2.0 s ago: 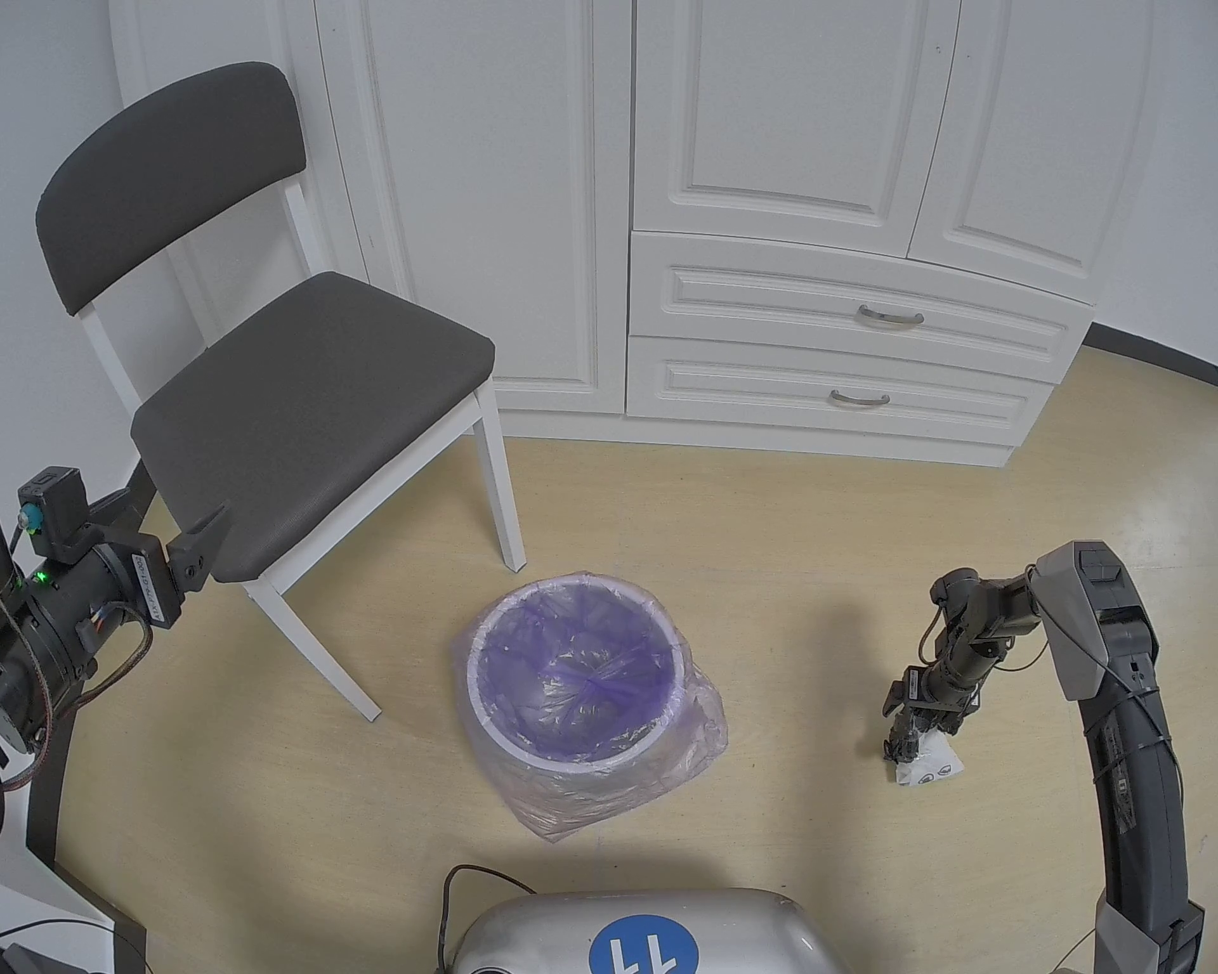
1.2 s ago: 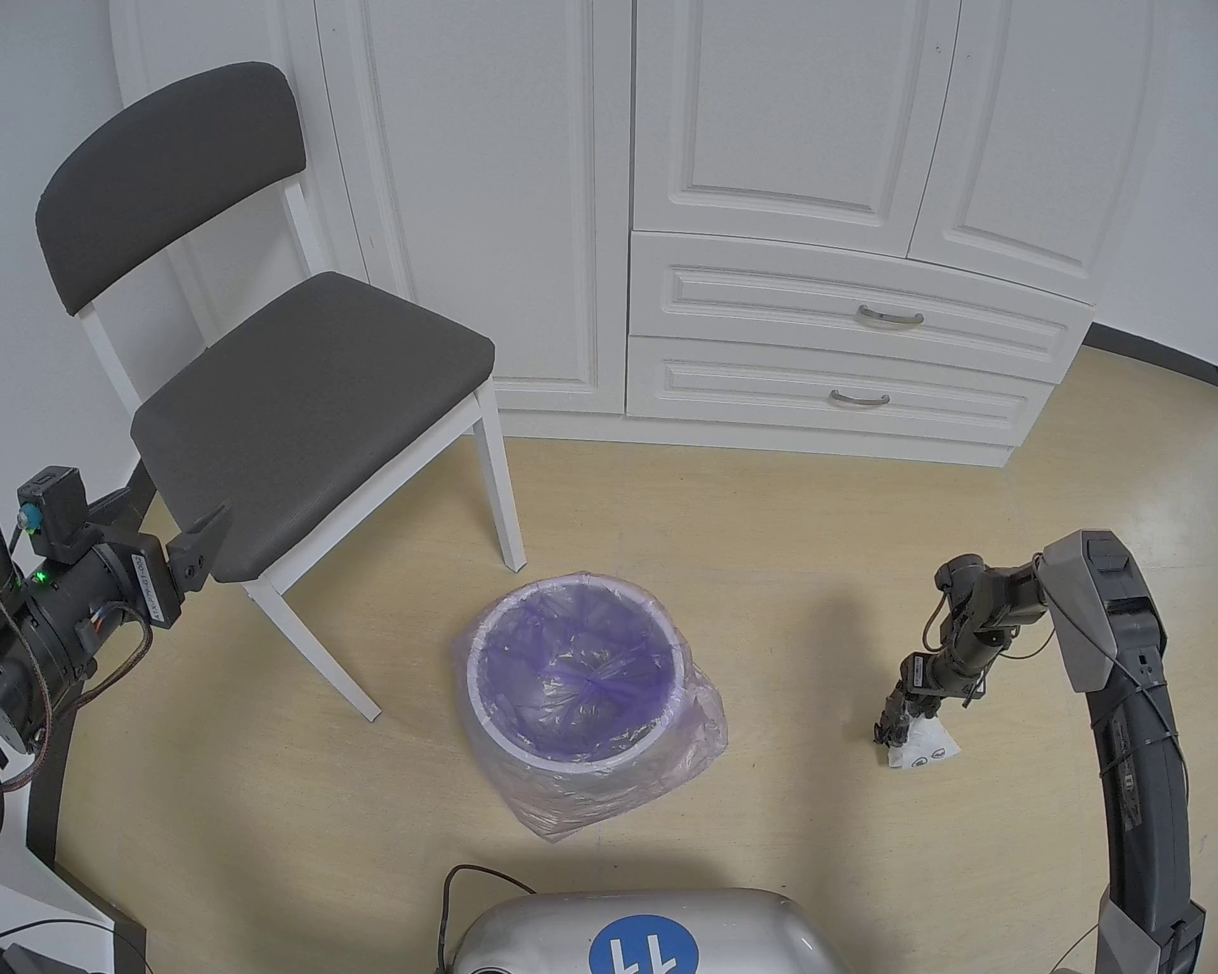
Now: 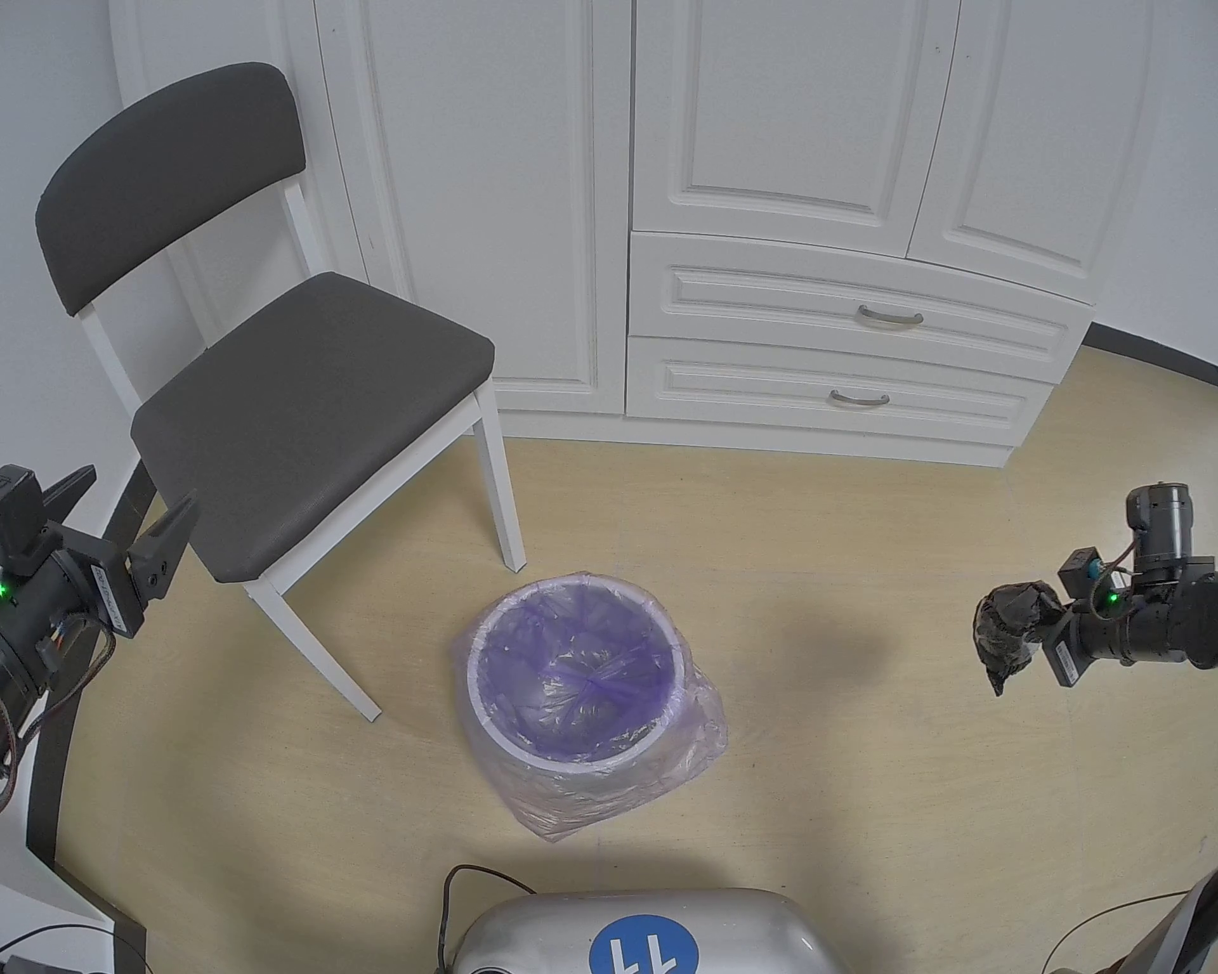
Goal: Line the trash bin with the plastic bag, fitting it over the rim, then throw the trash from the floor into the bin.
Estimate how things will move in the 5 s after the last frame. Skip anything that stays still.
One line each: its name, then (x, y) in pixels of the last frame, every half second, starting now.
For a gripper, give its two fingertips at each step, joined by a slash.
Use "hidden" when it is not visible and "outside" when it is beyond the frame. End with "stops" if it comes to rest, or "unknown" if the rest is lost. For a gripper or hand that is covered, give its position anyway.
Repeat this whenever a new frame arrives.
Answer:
crumpled black plastic bag: (1011, 630) (989, 529) (968, 428) (903, 363) (765, 373) (662, 419) (629, 469) (596, 518) (580, 551) (575, 590) (574, 638)
white printed wrapper: hidden hidden hidden (895, 400) (744, 417) (649, 472) (625, 531) (601, 589) (590, 624) (590, 654) (593, 690)
robot's left gripper: (92, 474)/(191, 497) (64, 440)/(162, 459) (43, 394)/(138, 405) (24, 356)/(116, 355) (4, 323)/(92, 310) (2, 323)/(91, 309) (2, 327)/(93, 320) (4, 332)/(96, 327) stops
robot's right gripper: (1040, 627)/(1044, 623) (1062, 525)/(1066, 522) (1014, 441)/(1019, 439) (955, 363)/(961, 362) (775, 397)/(782, 396) (668, 442)/(675, 442) (615, 514)/(622, 513) (596, 545)/(603, 547) (604, 564)/(609, 567) (598, 597)/(603, 601) (594, 639)/(598, 642)

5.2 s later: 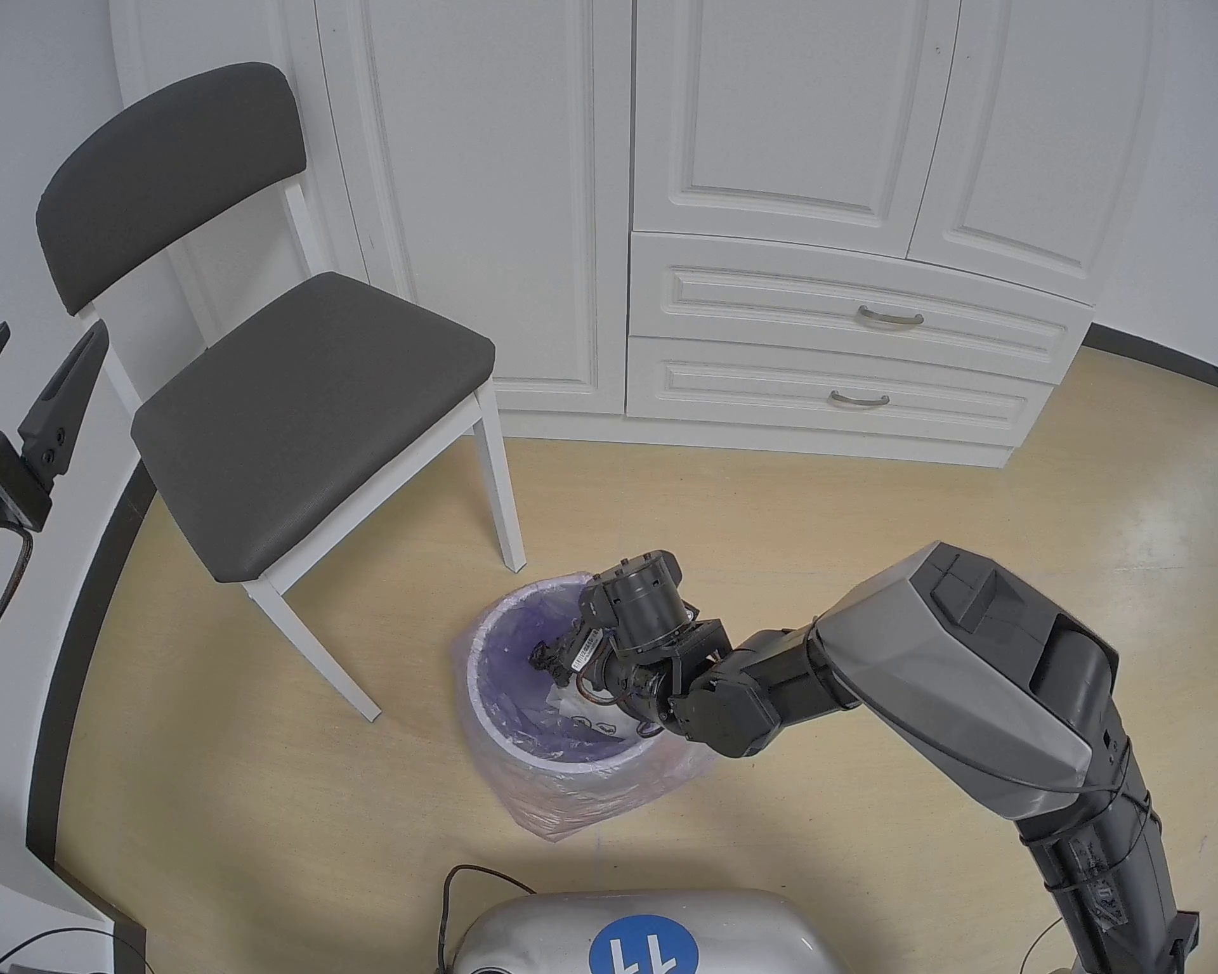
crumpled black plastic bag: (577, 654) (611, 672) (634, 672) (655, 656) (623, 677) (603, 701) (589, 729) (588, 739) (585, 746) (575, 702) (587, 740)
white printed wrapper: (596, 702) (609, 708) (624, 704) (651, 694) (633, 716) (620, 734) (609, 750) (609, 758) (607, 762) (598, 735) (607, 762)
round trash bin: (577, 679) (577, 679) (579, 679) (598, 696) (592, 711) stops
purple plastic bin liner: (582, 700) (584, 702) (586, 702) (598, 719) (592, 733) stops
robot's right gripper: (602, 654)/(607, 657) (654, 683)/(659, 684) (693, 678)/(698, 679) (715, 653)/(721, 655) (680, 672)/(685, 674) (613, 681)/(619, 682) (616, 729)/(621, 730) (622, 737)/(628, 738) (614, 748)/(619, 749) (597, 698)/(602, 699) (621, 748)/(626, 749)

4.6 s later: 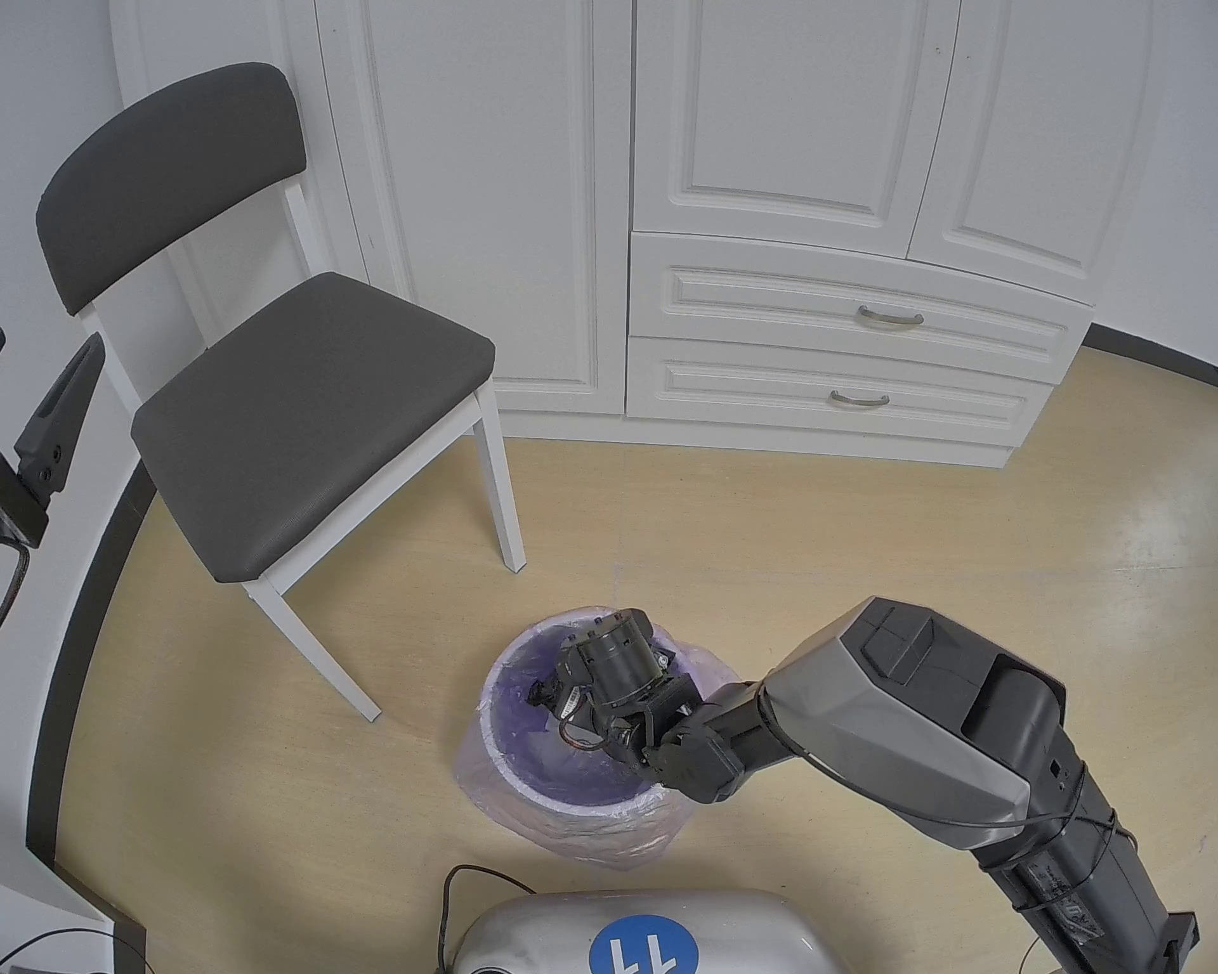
crumpled black plastic bag: (573, 691) (590, 752) (574, 740) (584, 734) (579, 735) (573, 736) stops
white printed wrapper: (596, 729) (610, 770) (596, 764) (603, 759) (602, 760) (604, 762) stops
robot's left gripper: (0, 340)/(93, 343) outside/(91, 341) outside/(91, 341) outside/(91, 341) outside/(91, 343) outside/(93, 345) outside/(93, 347) outside/(93, 346) (3, 345)/(97, 352) (20, 355)/(118, 370) (53, 389)/(155, 413)
robot's right gripper: (597, 694)/(602, 695) (623, 765)/(628, 765) (600, 738)/(605, 740) (614, 735)/(619, 736) (605, 737)/(610, 738) (561, 730)/(645, 749) (560, 726)/(644, 746) (547, 714)/(637, 733) (574, 716)/(672, 713) (644, 667)/(738, 626) (793, 599)/(878, 552)

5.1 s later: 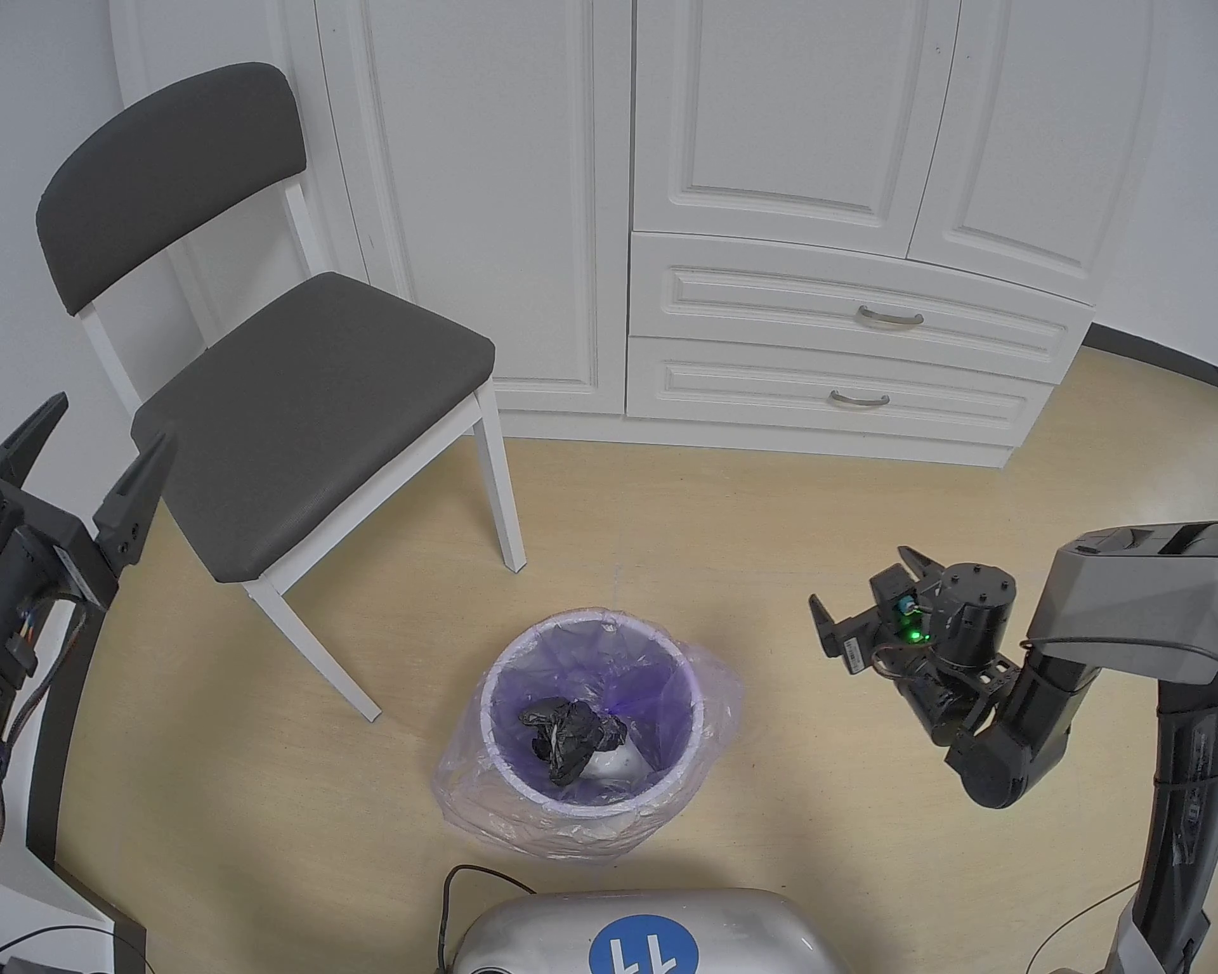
robot's left gripper: (63, 404)/(166, 432) (124, 480)/(227, 514) (162, 508)/(263, 539) (191, 579)/(286, 598) (149, 581)/(243, 595) (126, 577)/(218, 586) (91, 629)/(178, 638) (38, 690)/(117, 709) (5, 748)/(77, 775) outside/(57, 793) outside/(50, 789)
robot's right gripper: (818, 598)/(901, 553) (939, 565)/(1020, 534) (983, 613)/(1063, 601) (1043, 610)/(1117, 626) (1102, 581)/(1170, 609) (1155, 650)/(1215, 666) outside outside outside outside outside

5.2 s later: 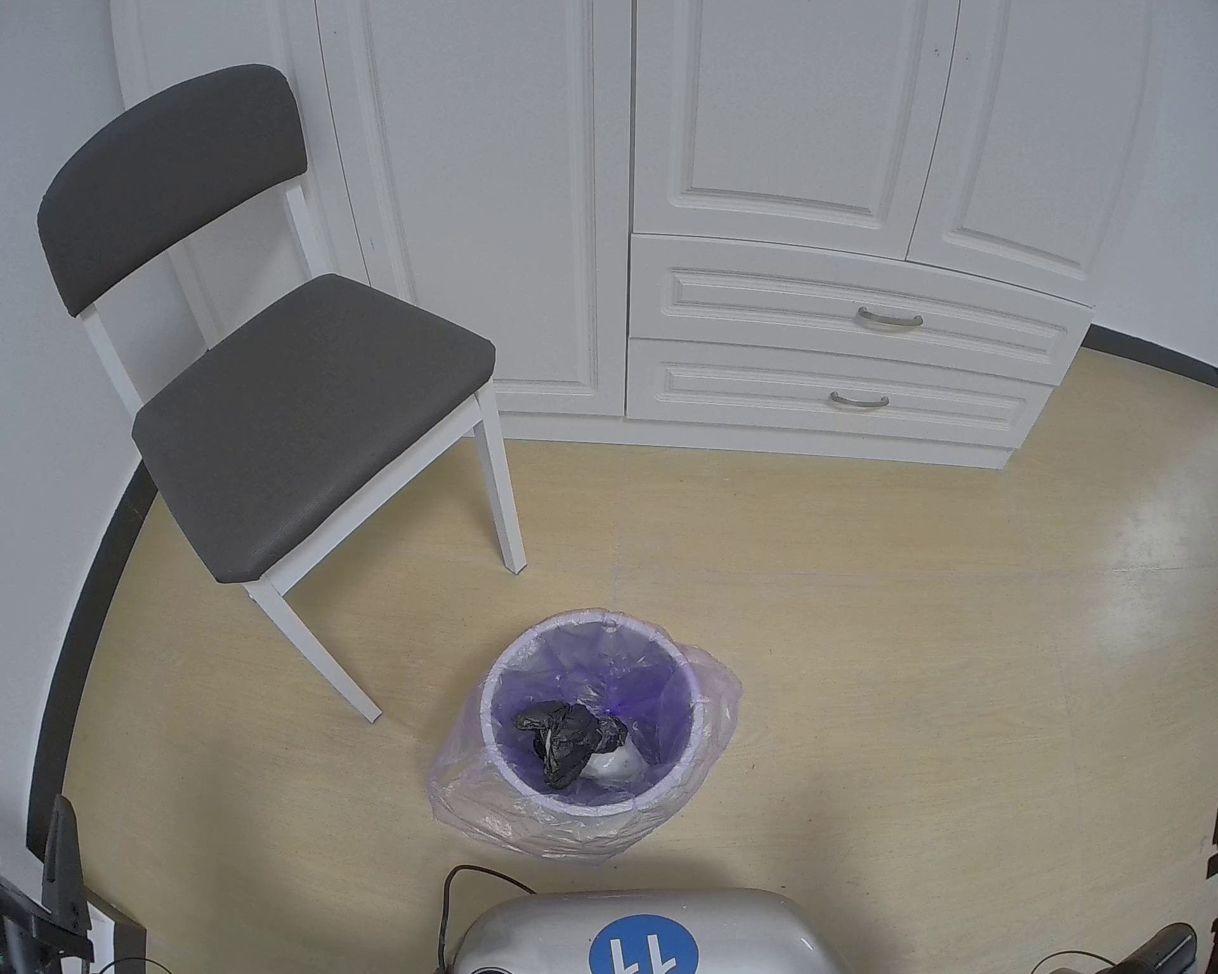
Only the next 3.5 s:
robot's left gripper: outside/(63, 798) (24, 802)/(99, 827) (31, 807)/(107, 833) (38, 808)/(117, 840) (57, 817)/(146, 865) stops
robot's right gripper: outside (1178, 786)/outside (1170, 793)/outside (1158, 804)/(1217, 772) (1162, 800)/(1217, 774) (1158, 804)/(1216, 774) (1134, 829)/(1198, 786) (1135, 827)/(1199, 785)

